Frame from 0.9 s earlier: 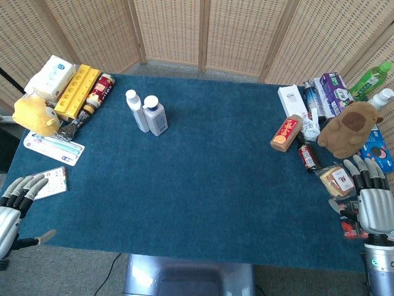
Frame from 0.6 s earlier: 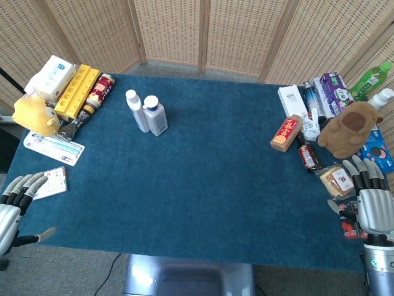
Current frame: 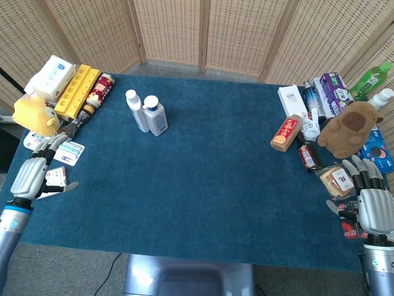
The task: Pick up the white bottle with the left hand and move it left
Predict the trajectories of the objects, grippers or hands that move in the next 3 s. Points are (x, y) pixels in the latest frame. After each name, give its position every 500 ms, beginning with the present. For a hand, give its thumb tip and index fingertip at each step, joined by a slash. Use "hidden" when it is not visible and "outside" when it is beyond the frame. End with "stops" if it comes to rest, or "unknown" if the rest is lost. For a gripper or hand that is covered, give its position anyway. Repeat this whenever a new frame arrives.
slim white bottle: (138, 112) (138, 112) (138, 112) (138, 112) (138, 112) (130, 107) (115, 92)
left robot hand: (78, 184)/(67, 137) (98, 147)/(84, 104) (122, 130)/(108, 90) (137, 127)/(121, 87) (147, 122)/(132, 87) (140, 114)/(126, 87) (126, 101)/(110, 74)

